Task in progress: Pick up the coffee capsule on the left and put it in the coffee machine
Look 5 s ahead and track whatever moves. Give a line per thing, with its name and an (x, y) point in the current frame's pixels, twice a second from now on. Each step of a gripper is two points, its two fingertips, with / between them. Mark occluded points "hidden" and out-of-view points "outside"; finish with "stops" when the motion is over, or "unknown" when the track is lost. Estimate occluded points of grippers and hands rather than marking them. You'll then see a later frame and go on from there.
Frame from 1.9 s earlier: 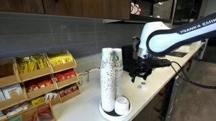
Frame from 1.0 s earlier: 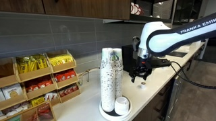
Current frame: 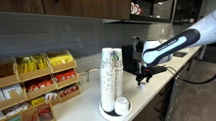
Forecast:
white coffee capsule: (143, 85) (143, 85) (143, 85) (143, 85) (143, 85) (143, 85) (144, 83) (145, 77) (147, 70) (147, 68) (147, 56)
gripper: (147, 82)/(139, 85) (144, 82)/(137, 85) (144, 81)/(138, 84) (147, 79)/(141, 82) (147, 81)/(141, 84) (147, 82)/(142, 85) (146, 83)/(143, 85) (145, 80)/(142, 81) (149, 69)/(147, 71) (149, 67)/(147, 69) (149, 53)/(147, 56)

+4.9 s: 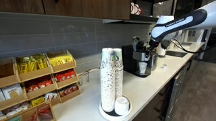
white coffee capsule: (147, 57) (147, 49) (147, 47) (146, 46) (146, 47) (145, 48) (145, 50) stops
gripper: (149, 55)/(147, 58) (150, 47)/(147, 49) (150, 46)/(147, 48) (150, 43)/(147, 45) (149, 45)/(146, 47) (148, 46)/(146, 48) (148, 47)/(145, 49) stops

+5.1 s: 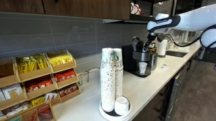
gripper: (147, 48)/(145, 50) (147, 47)/(144, 50) (149, 46)/(146, 49) (151, 46)/(148, 49) (149, 51)/(149, 52) (147, 52)/(146, 52) (145, 51)/(145, 51) (145, 50)/(145, 50) (146, 50)/(146, 50) (147, 50)/(146, 50) (149, 50)/(149, 50)

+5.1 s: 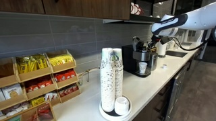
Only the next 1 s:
gripper: (149, 50)/(149, 50) (150, 47)/(148, 48) (157, 39)/(153, 42)

